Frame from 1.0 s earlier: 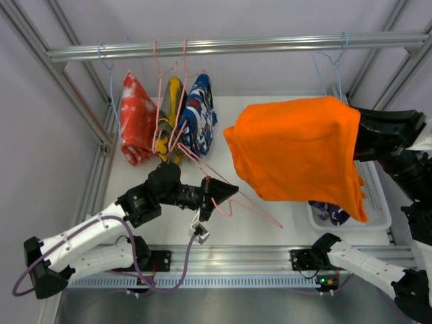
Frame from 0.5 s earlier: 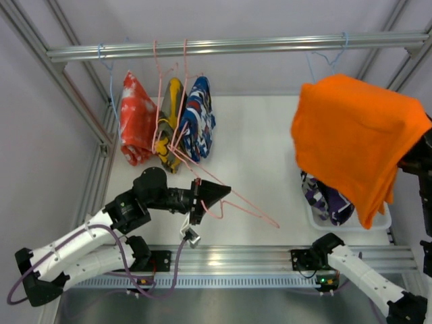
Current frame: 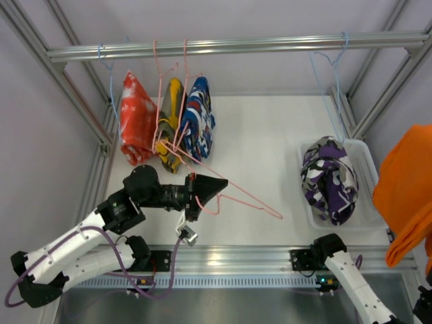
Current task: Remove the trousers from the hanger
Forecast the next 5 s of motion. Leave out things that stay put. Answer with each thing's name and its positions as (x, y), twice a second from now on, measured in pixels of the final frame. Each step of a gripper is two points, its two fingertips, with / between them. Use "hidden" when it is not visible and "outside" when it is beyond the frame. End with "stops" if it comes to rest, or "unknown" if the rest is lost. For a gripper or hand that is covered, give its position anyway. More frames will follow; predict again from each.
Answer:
orange trousers: (413, 189) (367, 188) (351, 196) (344, 191) (339, 188) stops
pink wire hanger: (218, 183) (218, 172) (218, 167) (220, 163) (219, 162) (226, 163) (243, 161) (257, 154) (266, 154) (292, 181) (292, 156)
purple camouflage trousers: (329, 180) (329, 180) (328, 179) (323, 176) (319, 173) stops
robot's left gripper: (228, 184)/(228, 184) (230, 170)/(230, 171) (228, 166)/(228, 167) (232, 161)/(232, 162) (229, 162)/(229, 162) (232, 164)/(232, 164) (252, 157)/(252, 157) (269, 149)/(268, 150) (277, 148)/(277, 148) (261, 147)/(256, 169) (202, 141)/(213, 164)
robot's right gripper: outside (397, 154)/(399, 154) (354, 173)/(355, 173) (327, 168)/(328, 167) (316, 170)/(329, 162) (327, 206)/(353, 190) (294, 183)/(302, 161) (283, 182)/(284, 160) (263, 170)/(263, 167) (276, 174)/(276, 173) (284, 149)/(284, 149)

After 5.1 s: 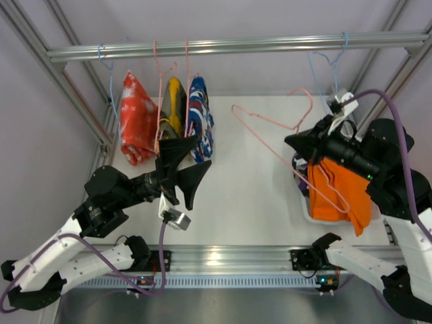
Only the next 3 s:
pink wire hanger: (292, 152) (288, 99) (274, 88) (270, 91) stops
robot's left gripper: (201, 138)/(212, 162) (189, 107)/(209, 140) (179, 104)/(204, 135) (171, 116)/(196, 142) (137, 114)/(167, 131) (98, 154)/(130, 158) (78, 174)/(112, 171)
robot's right gripper: (285, 138)/(285, 137) (282, 77)/(283, 76) (270, 79)/(271, 79) (263, 98)/(273, 97) (283, 115)/(312, 106) (326, 155)/(363, 147) (338, 172)/(377, 168)

